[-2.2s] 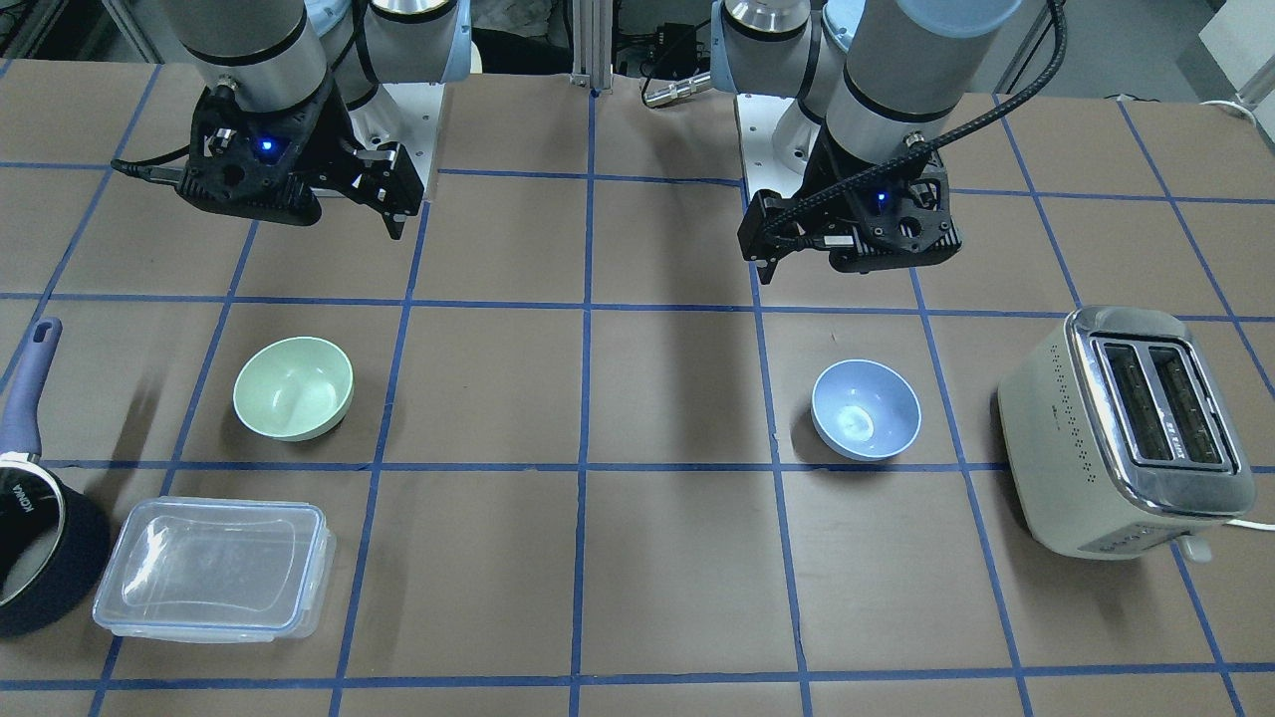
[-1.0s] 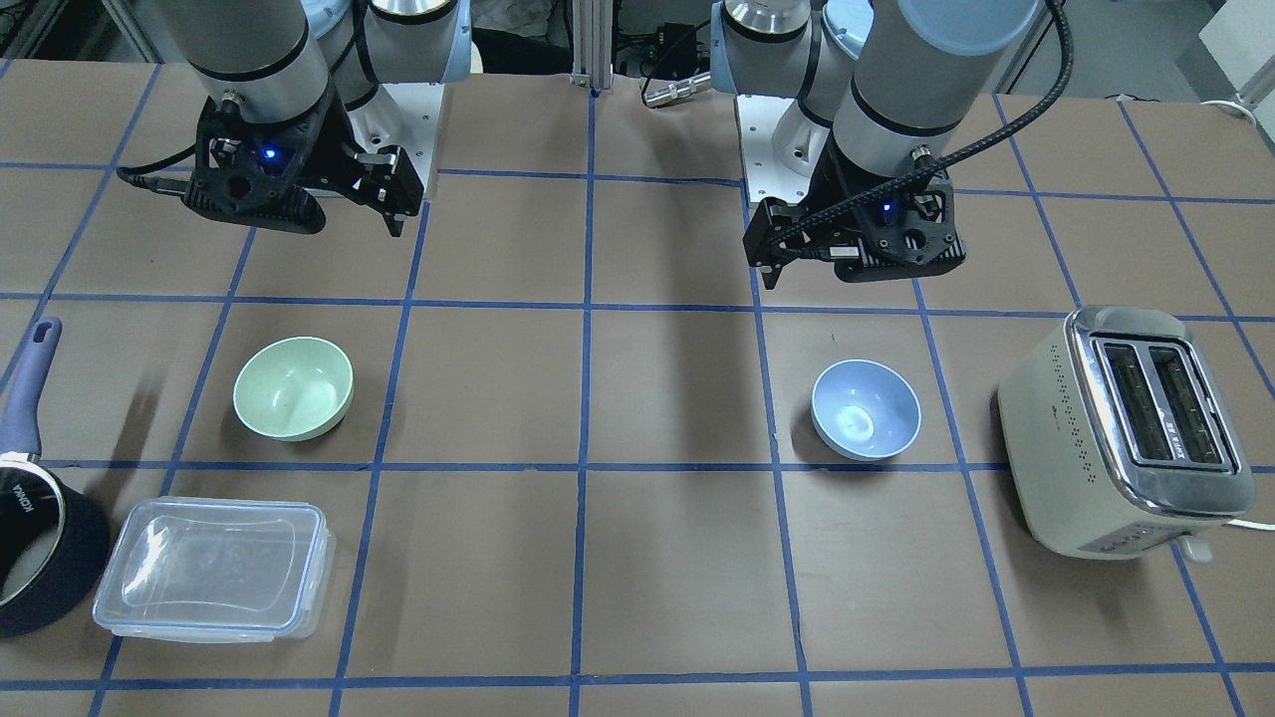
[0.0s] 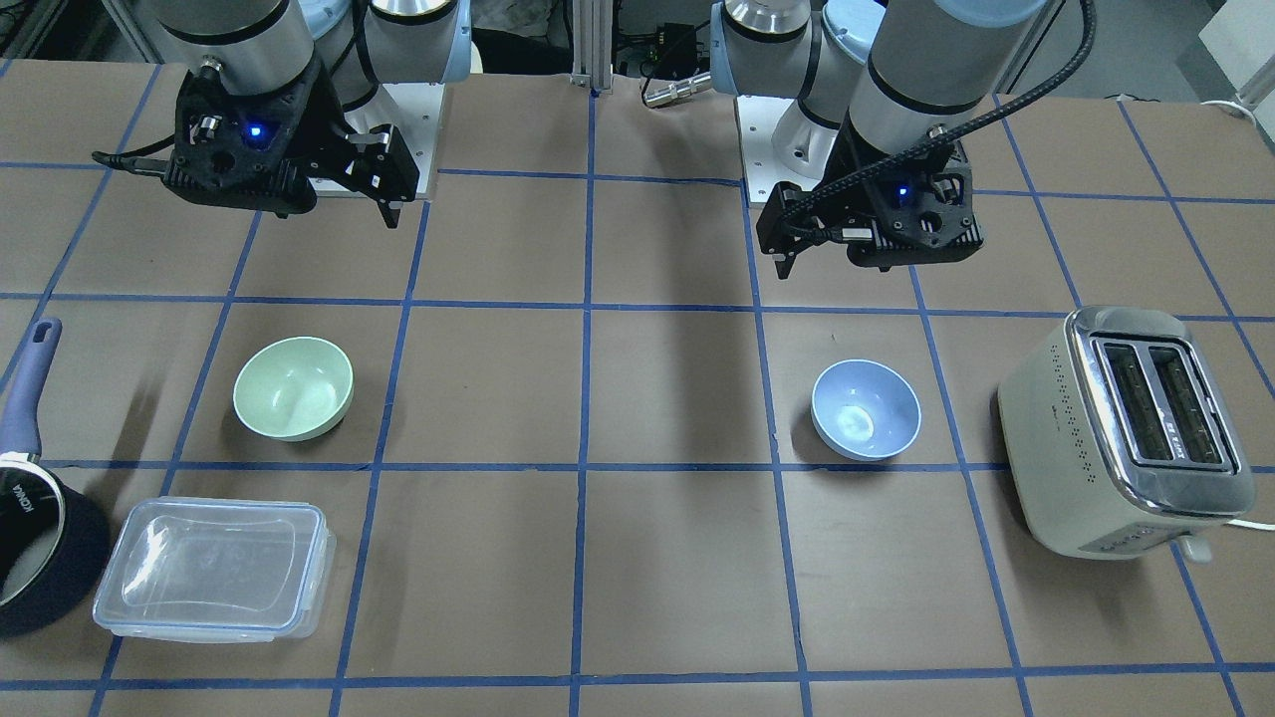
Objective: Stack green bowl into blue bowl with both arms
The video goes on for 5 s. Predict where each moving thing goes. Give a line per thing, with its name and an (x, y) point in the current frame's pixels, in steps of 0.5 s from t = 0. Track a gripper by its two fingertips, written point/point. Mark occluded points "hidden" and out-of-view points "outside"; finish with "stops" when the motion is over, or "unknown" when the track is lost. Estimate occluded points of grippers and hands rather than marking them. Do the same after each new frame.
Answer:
blue bowl: (865, 410) (865, 410) (865, 410) (865, 410) (865, 410) (865, 410) (865, 410) (865, 410) (864, 415) (863, 433) (817, 443)
robot's left gripper: (877, 266)/(786, 273) (887, 268)/(797, 277) (929, 288)/(842, 299) (953, 337)/(872, 351) (949, 358)/(870, 370) (955, 376)/(882, 387) (940, 393)/(872, 403) (934, 404)/(869, 416) (910, 415)/(885, 420) (921, 427)/(917, 427) (823, 448)/(819, 449)
robot's right gripper: (392, 221)/(292, 211) (392, 225)/(293, 215) (392, 232)/(293, 221) (392, 239)/(293, 228) (391, 240)/(292, 229) (390, 241)/(292, 230) (391, 243)/(293, 232) (391, 243)/(293, 232) (391, 243)/(292, 233) (390, 243)/(290, 233) (357, 249)/(255, 242)

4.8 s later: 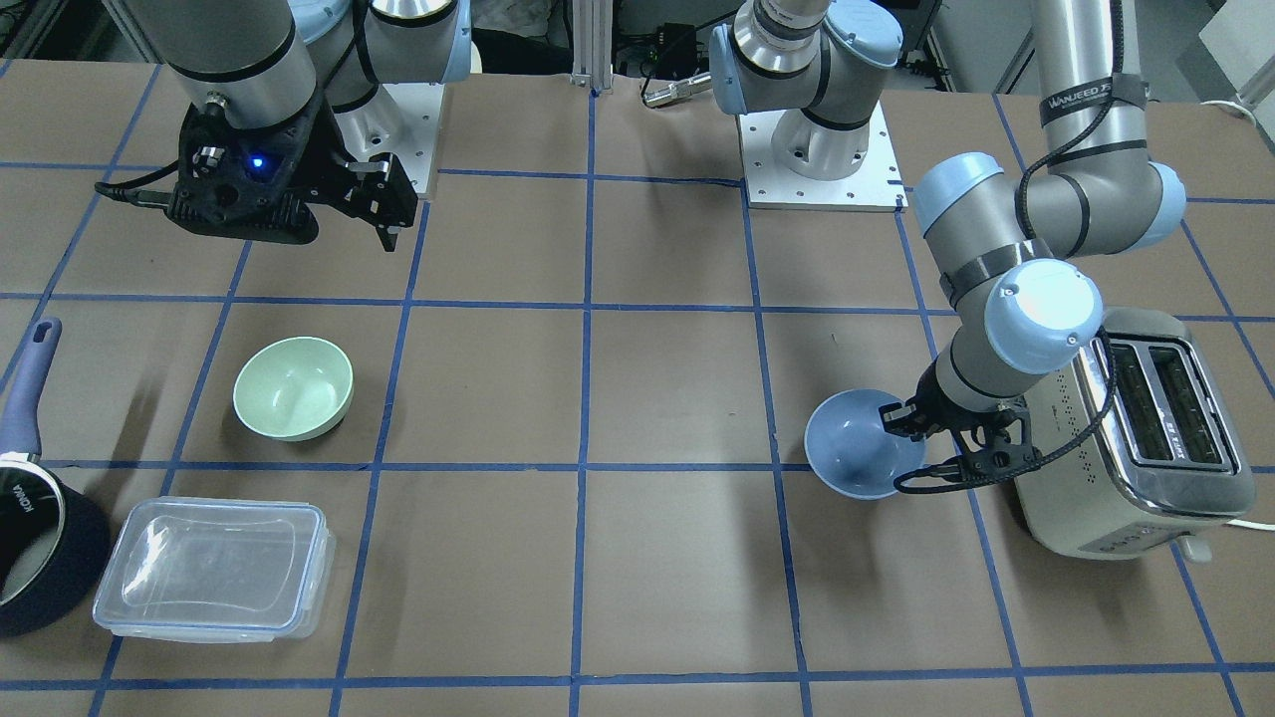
blue bowl: (863, 444) (738, 441) (613, 439) (585, 440) stops
green bowl: (293, 388) (293, 388) (293, 388) (293, 388) (293, 388) (293, 388) (293, 388) (293, 388) (293, 388) (285, 390) (246, 397)
robot's left gripper: (875, 445)/(871, 445) (727, 437)/(723, 437) (653, 427)/(649, 428) (637, 427)/(633, 427) (664, 427)/(620, 433) (771, 427)/(693, 431) (853, 418)/(773, 423) (868, 415)/(787, 421) stops
robot's right gripper: (378, 246)/(277, 238) (331, 252)/(228, 244) (328, 251)/(225, 242) (328, 252)/(225, 243) (330, 254)/(227, 245) (343, 297)/(246, 290) (359, 390)/(273, 382) (367, 417)/(290, 404) (370, 408)/(299, 392) (344, 402)/(316, 395) (327, 400)/(323, 399)

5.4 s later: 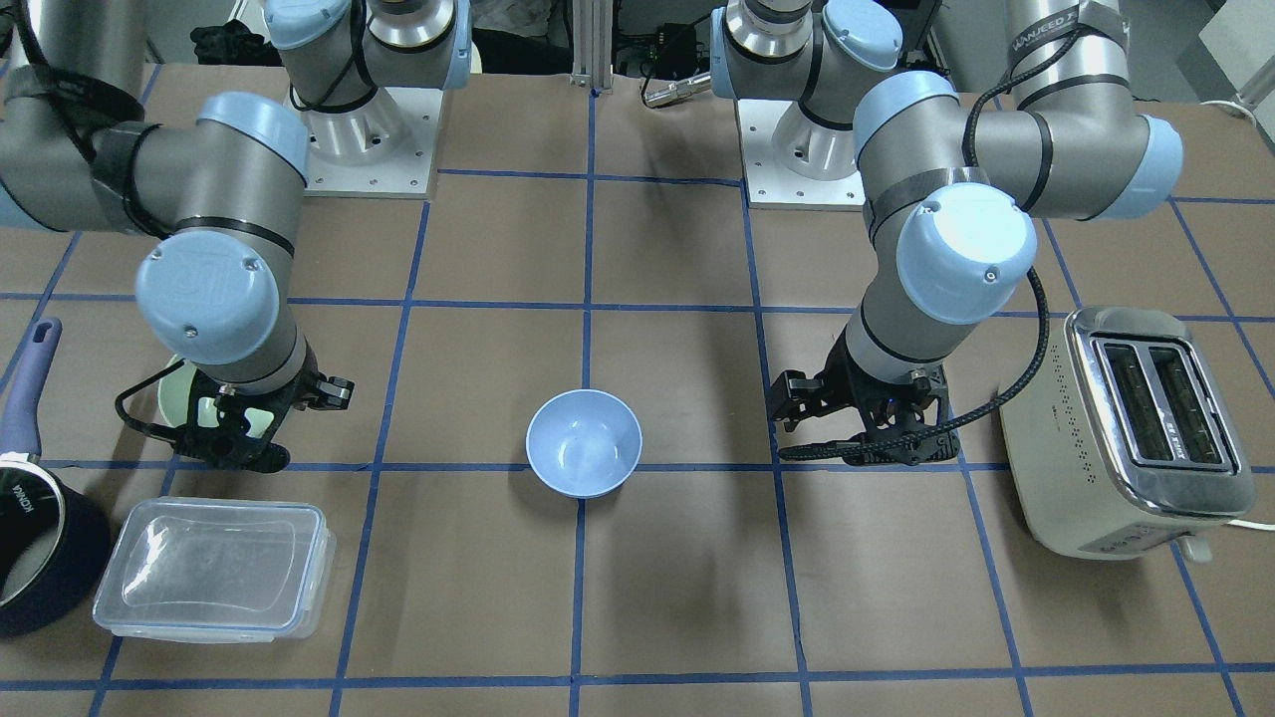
green bowl: (217, 402) (313, 400) (408, 399) (487, 406) (556, 414) (572, 428) (584, 438) stops
robot's left gripper: (872, 416)/(792, 422) (869, 415)/(788, 420) (863, 416)/(783, 421) (862, 416)/(781, 421) (861, 416)/(781, 421) (861, 415)/(781, 421) (861, 416)/(781, 421) (864, 417)/(784, 422) (871, 405)/(788, 411) (879, 317)/(792, 322) (875, 240)/(785, 237)
robot's right gripper: (303, 400)/(299, 399) (351, 395)/(347, 394) (505, 414)/(501, 413) (593, 422)/(590, 421) (620, 428)/(616, 427) (633, 429)/(630, 429) (652, 432)/(609, 423) (634, 412)/(552, 400) (498, 373)/(401, 366) (377, 335)/(270, 334) (362, 309)/(259, 309)

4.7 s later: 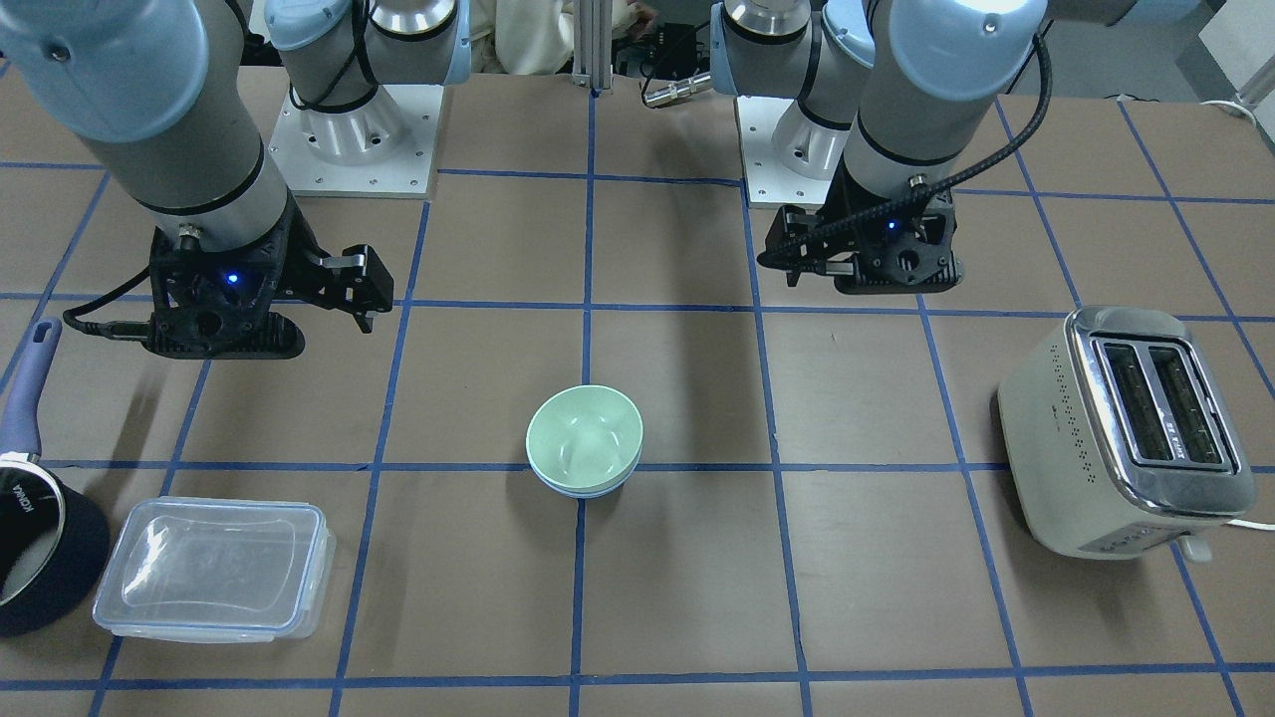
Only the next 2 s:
robot's left gripper: (882, 281)/(794, 285) (870, 241)/(780, 237) (870, 272)/(780, 269) stops
robot's right gripper: (366, 324)/(260, 323) (361, 300)/(257, 299) (376, 258)/(275, 255) (383, 241)/(283, 236) (381, 238)/(281, 232)

